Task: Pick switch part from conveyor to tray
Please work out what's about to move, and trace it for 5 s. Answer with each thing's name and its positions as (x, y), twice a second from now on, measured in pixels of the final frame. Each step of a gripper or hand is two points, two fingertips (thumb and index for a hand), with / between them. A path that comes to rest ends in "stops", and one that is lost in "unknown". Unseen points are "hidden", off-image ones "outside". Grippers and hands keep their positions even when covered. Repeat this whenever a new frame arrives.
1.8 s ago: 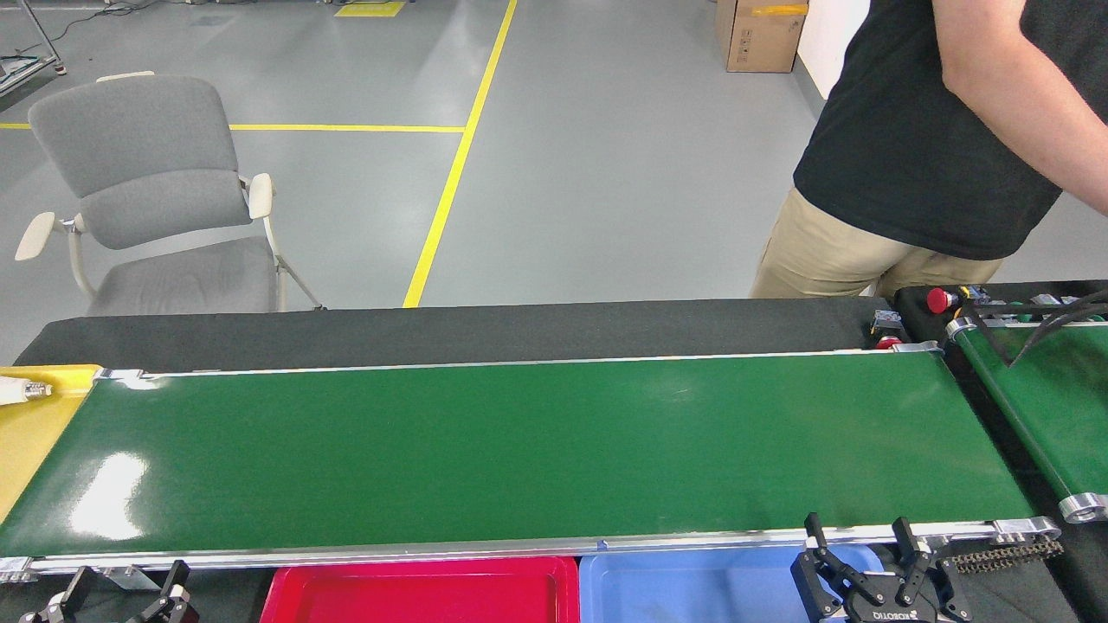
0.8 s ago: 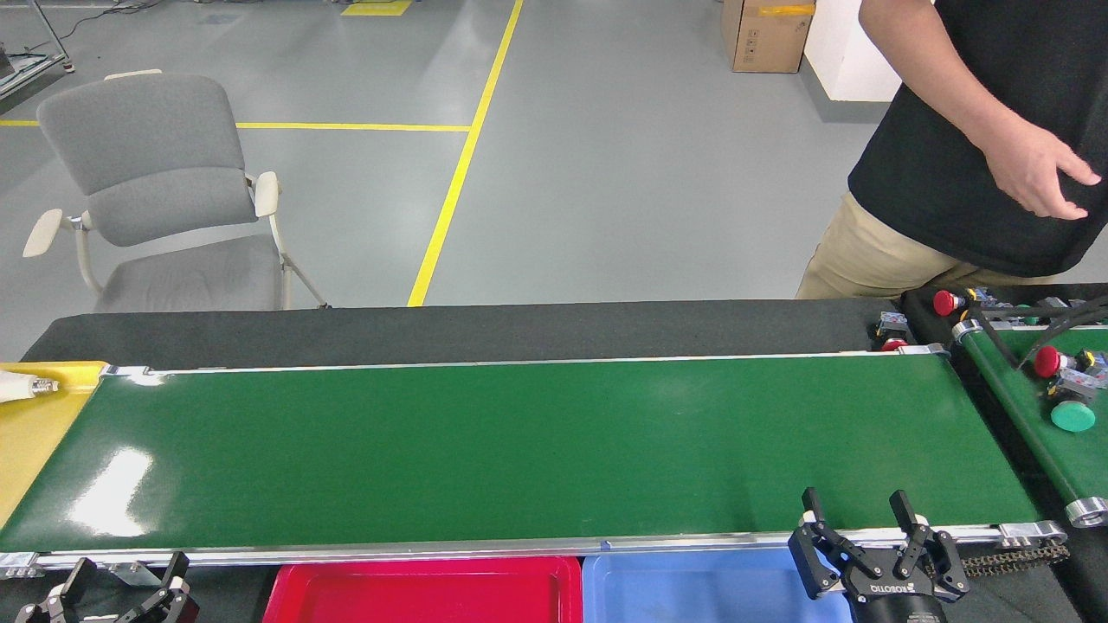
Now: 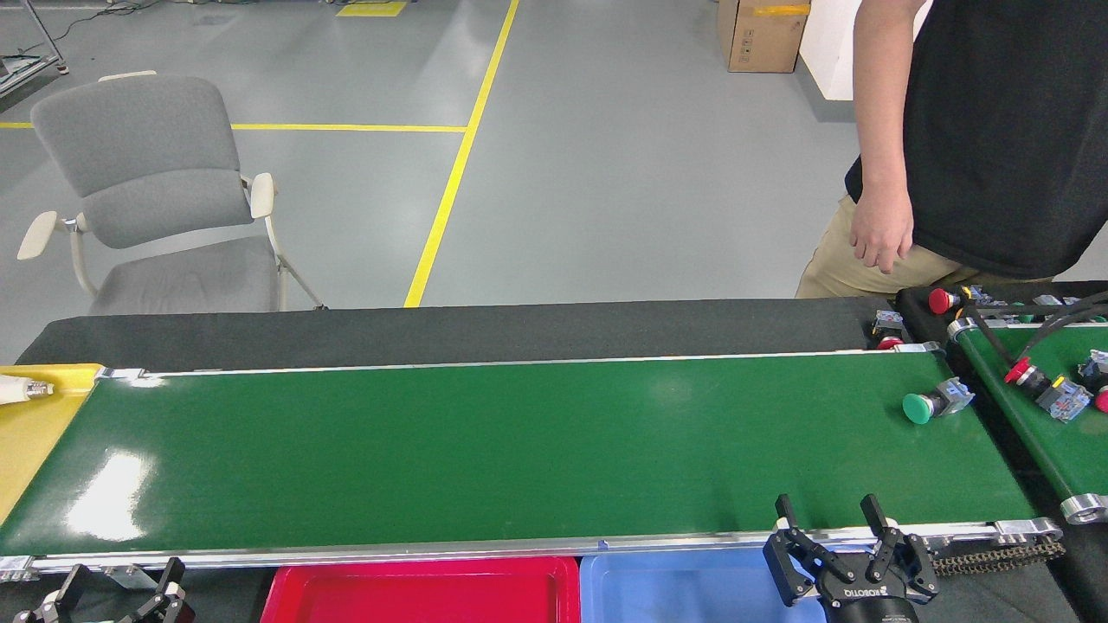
green push-button switch: (937, 401) (908, 404) (877, 407) (846, 408) (815, 406) (798, 400) (632, 476) (493, 616) hidden hidden hidden
red push-button switch: (1047, 389) (987, 414) (932, 428) (902, 422) (873, 411) (835, 396) (798, 404) (760, 404) (709, 401) (679, 403) (646, 403)
red push-button switch: (1098, 381) (1062, 385) (1022, 391) (987, 415) (952, 445) (915, 445) (875, 444) (836, 445) (783, 440) (751, 443) (708, 442)
green push-button switch: hidden (1092, 367) (1078, 371) (1052, 384) (1025, 400) (982, 439) (943, 439) (903, 438) (849, 432) (818, 436) (781, 437)
green push-button switch: hidden hidden (1013, 303) (1045, 337) (1092, 388) (1070, 401) (998, 398) (931, 367) (877, 359) (851, 362) (821, 365)
white circuit breaker: hidden hidden hidden hidden hidden (1105, 393) (1080, 394) (1048, 402) (985, 404) (964, 419) (930, 422)
red push-button switch: hidden hidden hidden hidden hidden hidden hidden hidden (1073, 410) (1047, 435) (1004, 458)
red push-button switch: hidden hidden hidden hidden hidden hidden hidden (1081, 361) (1049, 362) (1046, 381) (1031, 395)
green push-button switch: hidden hidden hidden hidden hidden hidden hidden hidden (1102, 373) (1090, 390) (1072, 409)
yellow push-button switch: hidden hidden hidden hidden hidden hidden hidden (1086, 256) hidden hidden (1101, 356)
hand on the left: (907, 249)/(890, 272) (914, 288)/(905, 314) (957, 301)/(933, 317) outside outside (1006, 265)/(983, 280) (1060, 293)/(1035, 306) (1103, 243)/(1079, 269) (1106, 230)/(1099, 247) outside (1026, 304)/(994, 313)
hand on the right: outside outside (1042, 291)/(1051, 310) outside outside outside outside outside outside outside (1099, 292)/(1106, 301)
robot's left gripper: (89, 569)/(176, 564) (87, 567)/(175, 562) (86, 565)/(173, 561) (84, 549)/(172, 546) (86, 536)/(171, 535) (89, 537)/(174, 536) (85, 541)/(170, 539) (87, 545)/(172, 543) (82, 568)/(167, 566) (82, 558)/(167, 558) (96, 543)/(180, 545)
robot's right gripper: (864, 500)/(785, 500) (892, 467)/(815, 457) (891, 459)/(815, 449) (872, 424)/(800, 413) (841, 405)/(787, 398) (799, 398)/(798, 398) (604, 466)/(602, 468) (519, 535)/(482, 615) (821, 533)/(743, 534) (801, 451)/(726, 454) (747, 430)/(678, 441)

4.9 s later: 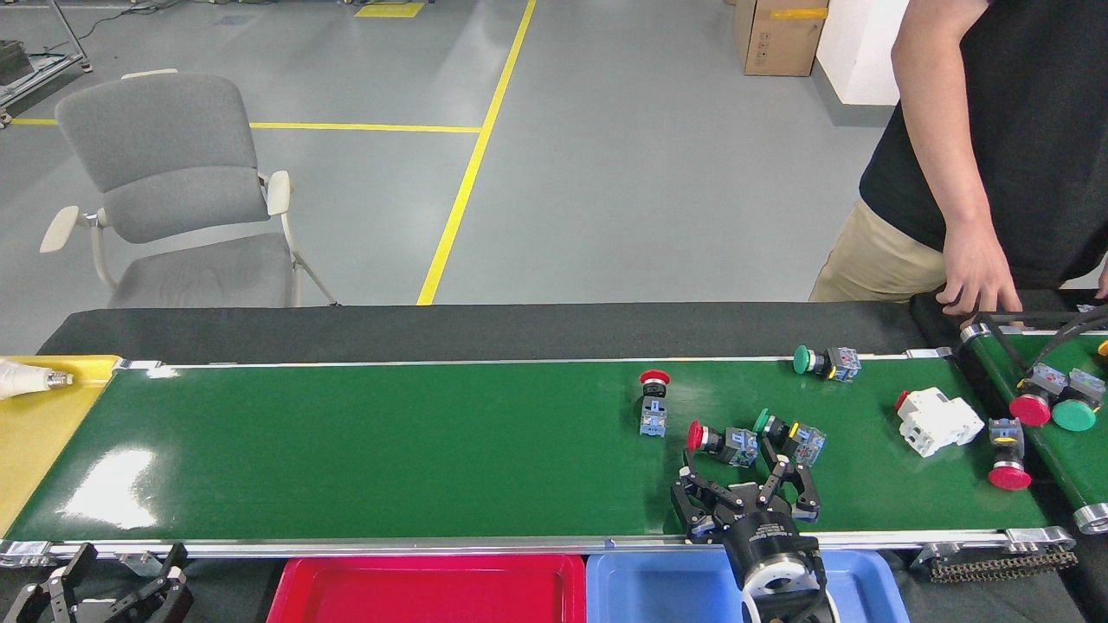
red push-button switch: (653, 403) (626, 403) (584, 403) (545, 405) (476, 410) (449, 408) (429, 410) (459, 458) hidden hidden hidden
red push-button switch: (722, 443) (666, 449) (572, 487) hidden hidden hidden hidden (497, 616) (502, 620) hidden hidden
green push-button switch: (789, 436) (757, 438) (714, 436) (671, 436) (604, 433) (573, 434) (537, 436) (550, 429) (506, 433) (423, 445) (383, 448)
green push-button switch: (828, 363) (803, 367) (763, 365) (725, 365) (656, 360) (632, 362) (599, 363) (619, 365) (580, 366) (500, 370) (462, 372)
white circuit breaker: (937, 421) (911, 425) (868, 424) (827, 424) (756, 412) (727, 417) (695, 415) (714, 417) (721, 422) (770, 556) (818, 605)
red push-button switch: (1008, 453) (988, 465) (941, 464) (898, 462) (824, 446) (793, 450) (764, 430) (777, 429) (751, 431) (656, 419) (617, 421)
red push-button switch: (1037, 395) (1008, 397) (938, 410) (896, 409) (824, 394) (795, 398) (765, 396) (788, 403) (753, 402) (668, 395) (629, 397)
green push-button switch: (1079, 400) (1051, 429) (995, 444) (950, 443) (874, 425) (845, 431) (812, 431) (835, 444) (803, 446) (716, 431) (676, 431)
yellow push-button switch: (1105, 350) (1089, 369) (1064, 377) (1036, 390) (936, 376) (902, 406) (870, 410) (892, 435) (853, 435) (766, 419) (727, 419)
white circuit breaker: hidden hidden hidden (1086, 398) (1009, 380) (970, 406) (937, 420) (963, 452) (923, 453) (834, 429) (793, 429)
red push-button switch: hidden hidden hidden hidden (1087, 374) (1060, 386) (1004, 388) (1001, 443) (961, 442) (867, 417) (826, 416)
red push-button switch: hidden hidden hidden hidden (1103, 337) (1086, 358) (1043, 360) (1089, 405) (1032, 415) (900, 374) (864, 378)
green push-button switch: hidden hidden hidden hidden (1020, 244) hidden hidden hidden hidden (992, 441) (911, 471)
hand on the left: (1018, 313)/(987, 317) (1049, 282)/(1021, 301) (1105, 257)/(1103, 272) (1092, 258)/(1076, 278) (958, 245)/(944, 264) (981, 254)/(967, 273) (959, 280)/(948, 293) (1032, 317)/(1010, 328) (1029, 315)/(1005, 324) (963, 287)/(941, 299) (955, 286)/(932, 296)
hand on the right: (1099, 292)/(1106, 301) outside outside outside (1016, 230)/(1021, 260) outside (1049, 282)/(1079, 292) outside outside (1057, 285)/(1089, 294) (1047, 282)/(1079, 289)
robot's left gripper: (95, 548)/(179, 550) (100, 542)/(183, 544) (97, 541)/(181, 543) (210, 480)/(286, 501) (383, 443)/(452, 467) (399, 413)/(463, 433) (434, 419)/(435, 420) (461, 445)/(485, 464) (369, 541)/(424, 589) (99, 610)/(190, 603) (244, 479)/(319, 493)
robot's right gripper: (763, 445)/(691, 454) (681, 426)/(666, 429) (583, 459)/(564, 468) (510, 522)/(442, 581) (772, 527)/(693, 536) (741, 437)/(669, 442) (740, 424)/(670, 430) (734, 420)/(698, 422) (730, 407)/(716, 409) (815, 558)/(746, 584) (848, 534)/(771, 542)

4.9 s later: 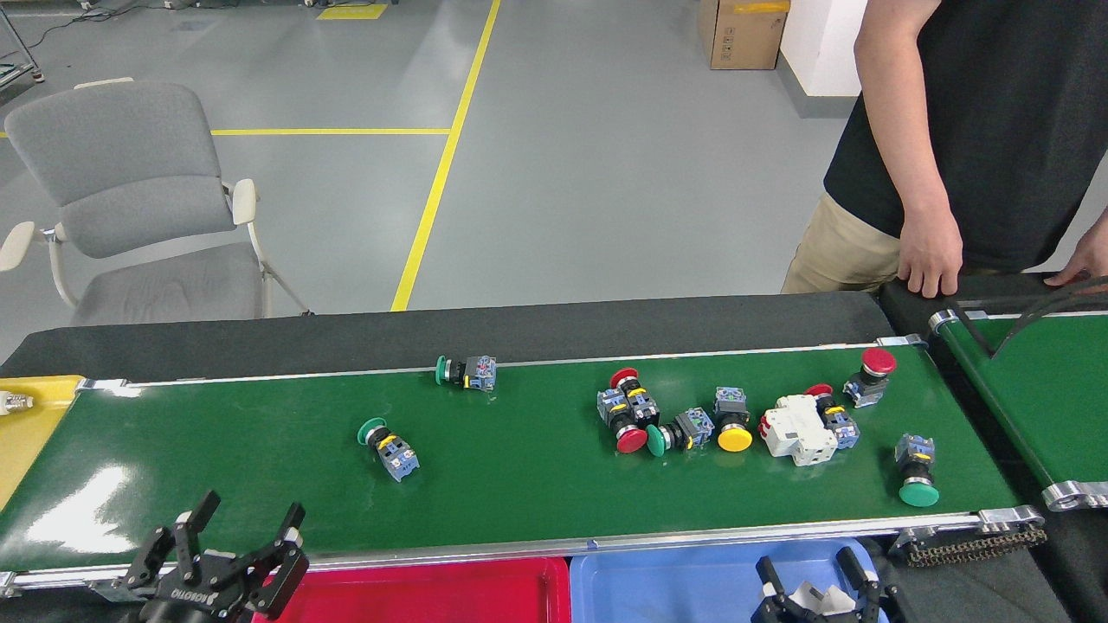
green push-button switch: (388, 448) (352, 447) (323, 445) (306, 444) (339, 532) (359, 590) (361, 590) (362, 588) (361, 587) (358, 588) (350, 593)
green push-button switch: (466, 372) (434, 372) (409, 370) (379, 371) (335, 376) (297, 379) (268, 377) (235, 377) (202, 378) (161, 383) (115, 392)
red push-button switch: (621, 421) (585, 422) (556, 422) (522, 423) (476, 426) (437, 429) (403, 429) (365, 429) (327, 430) (283, 435) (250, 441)
red push-button switch: (634, 396) (599, 398) (570, 398) (538, 397) (494, 402) (456, 405) (422, 405) (387, 405) (352, 405) (309, 406) (273, 406)
green push-button switch: (680, 431) (644, 433) (612, 434) (578, 435) (532, 438) (492, 442) (458, 443) (421, 443) (384, 441) (347, 432) (314, 429)
yellow push-button switch: (732, 419) (696, 420) (665, 422) (631, 423) (587, 426) (547, 429) (513, 429) (476, 430) (438, 431) (394, 434) (361, 439)
white circuit breaker: (798, 429) (762, 431) (731, 433) (713, 441) (692, 569) (662, 601) (662, 601) (661, 601) stops
red push-button switch: (831, 415) (795, 419) (761, 405) (729, 390) (688, 391) (651, 393) (618, 395) (584, 395) (547, 397) (504, 398) (462, 401)
red push-button switch: (869, 377) (835, 381) (806, 384) (775, 385) (733, 388) (695, 388) (662, 390) (625, 391) (587, 391) (543, 393) (500, 396)
green push-button switch: (916, 471) (878, 474) (846, 478) (809, 479) (762, 482) (722, 485) (684, 486) (647, 482) (601, 493) (482, 585) (442, 604)
hand on the right: (1047, 282)/(1079, 289) outside outside outside (1026, 231)/(1046, 256) (1057, 270)/(1063, 283) (1038, 295)/(1057, 293) (1040, 298)/(1058, 294) (1037, 297)/(1056, 293) (1029, 293)/(1047, 290) (1014, 288)/(1033, 284)
robot's left gripper: (224, 489)/(302, 502) (299, 459)/(366, 474) (299, 437)/(363, 447) (310, 438)/(320, 438) (313, 535)/(370, 565) (234, 563)/(306, 585) (189, 549)/(269, 556) (278, 467)/(349, 484) (288, 453)/(355, 463) (265, 446)/(332, 451) (262, 446)/(283, 445)
robot's right gripper: (845, 547)/(769, 555) (825, 475)/(752, 480) (774, 430)/(706, 437) (712, 412)/(706, 413) (723, 549)/(654, 581) (817, 539)/(743, 552) (766, 511)/(694, 532) (662, 465)/(605, 481) (620, 468)/(616, 469) (500, 534)/(443, 602) (650, 466)/(583, 503)

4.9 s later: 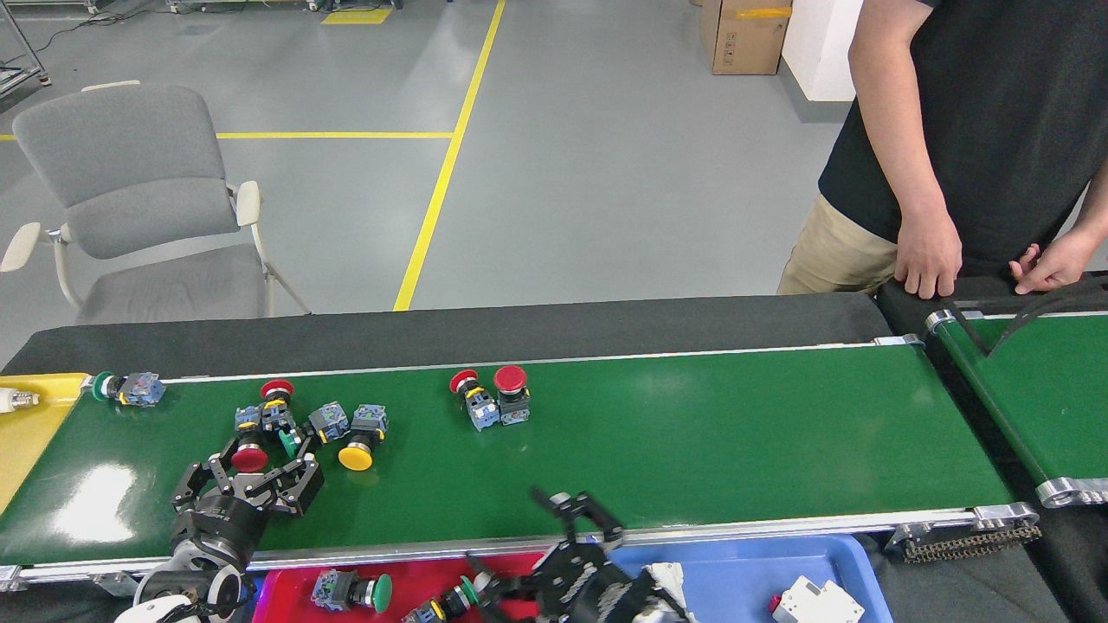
green push-button switch: (351, 592) (346, 594) (347, 596) (350, 597) (346, 600) (334, 606) stops
green push-button switch: (128, 389) (85, 397) (42, 410) (25, 420) (20, 427) (8, 440) hidden hidden hidden hidden hidden
white circuit breaker: (815, 606) (807, 603) (807, 603) (811, 605) (808, 603) (795, 597) stops
red push-button switch: (249, 438) (252, 448) (272, 520) hidden hidden hidden hidden hidden hidden hidden hidden
red push-button switch: (279, 408) (260, 400) (233, 398) (200, 400) (160, 405) (102, 419) (50, 430) (18, 434) (7, 435) (8, 434) (5, 445)
green push-button switch: (317, 427) (307, 431) (297, 433) (271, 434) (229, 439) (169, 451) (118, 461) (85, 461) (65, 457) (38, 457) hidden
yellow push-button switch: (362, 436) (358, 447) (336, 452) (299, 452) (255, 457) (196, 469) (149, 476) (167, 516) (242, 587) hidden hidden
red push-button switch: (474, 400) (433, 404) (397, 406) (362, 408) (322, 413) (267, 423) (215, 432) (183, 432) (167, 426) (131, 429) (80, 438)
red push-button switch: (512, 395) (470, 398) (432, 402) (397, 404) (356, 408) (300, 417) (246, 426) (239, 424) (264, 415) (226, 415) (178, 423)
hand on the left: (950, 287)/(928, 298) (940, 285)/(918, 294) (943, 285)/(919, 295) (949, 287)/(925, 297) (944, 286)/(919, 295) (921, 278)/(898, 287) (906, 272)/(883, 283) (909, 274)/(887, 284) (924, 277)/(901, 288) (901, 271)/(880, 281) (769, 232)/(754, 241)
hand on the right: (1016, 289)/(1035, 286) (1007, 285)/(1026, 282) (1009, 286)/(1029, 282) (1015, 288)/(1035, 285) (1009, 286)/(1028, 283) (986, 276)/(1006, 273) (969, 271)/(990, 266) (973, 273)/(994, 268) (989, 277)/(1010, 274) (977, 273)/(997, 271) (898, 241)/(910, 247)
robot's left gripper: (249, 442)/(306, 443) (257, 454)/(271, 453) (275, 512)/(293, 518) (249, 594)/outside (91, 590)/(176, 592) (112, 506)/(183, 511) (129, 483)/(176, 480) (159, 468)/(173, 466) (262, 610)/outside (202, 605)/(272, 621) (93, 593)/(177, 585)
robot's right gripper: (543, 490)/(481, 548) (852, 491)/(778, 498) (894, 501)/(817, 503) (899, 525)/(821, 528) (889, 524)/(812, 531) (877, 520)/(801, 530) (864, 517)/(789, 529) (861, 518)/(787, 530) (860, 518)/(786, 530) (850, 521)/(777, 533) (848, 521)/(775, 534)

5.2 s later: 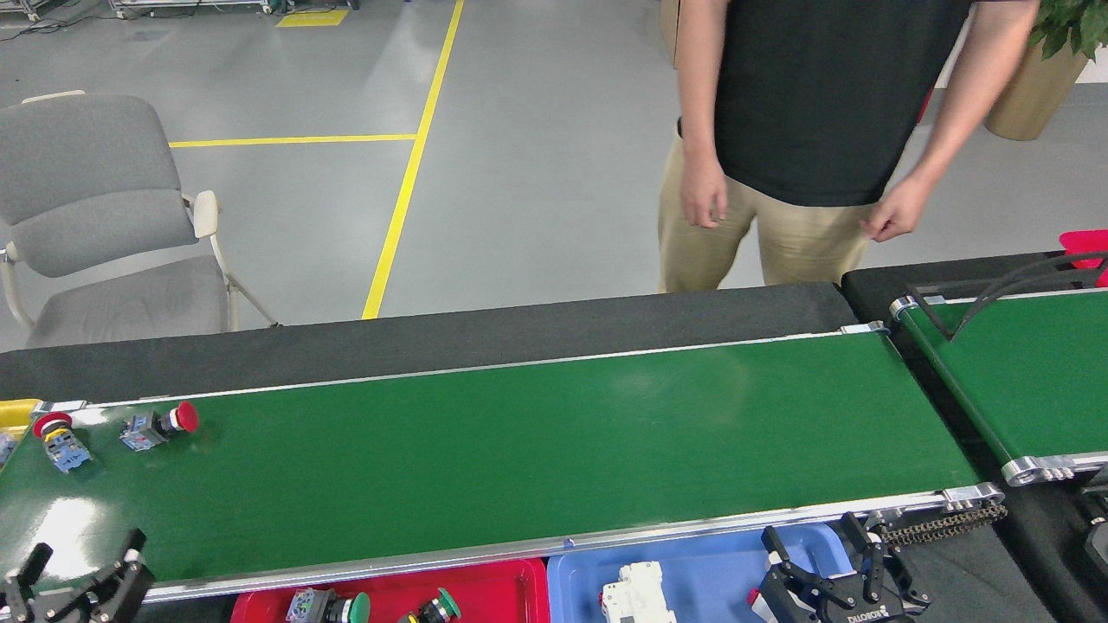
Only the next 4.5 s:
green push-button switch: (329, 609) (312, 616) hidden hidden hidden hidden (317, 614) (330, 608) (361, 592) (365, 590)
green push-button switch: hidden hidden hidden hidden hidden hidden hidden hidden (327, 234) (597, 175)
white circuit breaker: (789, 595) (770, 585) (752, 573) (703, 562) (686, 560) (732, 584) (769, 591) (788, 597) (820, 612) (826, 614)
red push-button switch: (3, 448) hidden hidden hidden hidden hidden hidden hidden (326, 207) (594, 156)
white circuit breaker: (637, 595) (622, 592) (598, 592) (558, 591) (544, 591) (588, 592) (622, 595) (640, 597) (666, 601) (668, 602)
red push-button switch: (62, 441) (8, 481) hidden hidden hidden hidden hidden hidden (114, 380) (317, 265)
red push-button switch: (161, 426) (90, 445) (19, 477) hidden hidden hidden hidden hidden hidden hidden
green push-button switch: (429, 613) (416, 614) (399, 618) hidden hidden (402, 618) (416, 615) (430, 612) (452, 606) (455, 606)
hand on the left: (722, 218)/(710, 227) (551, 154)/(545, 169) (395, 179)/(383, 197) (132, 310)/(120, 336) outside outside outside outside (125, 361)/(109, 392) (334, 249)/(320, 296)
hand on the right: (871, 230)/(879, 239) (678, 214)/(687, 224) (499, 270)/(508, 286) (391, 294)/(400, 308) (272, 307)/(286, 314) (239, 299)/(261, 308) outside outside (299, 211)/(311, 252) (566, 168)/(583, 187)
robot's left gripper: (58, 552)/(142, 541) (22, 483)/(103, 465) outside/(54, 475) outside outside (69, 473)/(98, 469) (144, 601)/(222, 593) outside/(141, 605) (127, 569)/(213, 559) (119, 559)/(206, 551)
robot's right gripper: (845, 519)/(772, 532) (821, 511)/(750, 527) (784, 504)/(714, 525) (722, 479)/(658, 510) (681, 463)/(620, 499) (740, 454)/(675, 481) (815, 500)/(743, 517) (864, 514)/(788, 523) (922, 545)/(841, 548) (920, 553)/(839, 557)

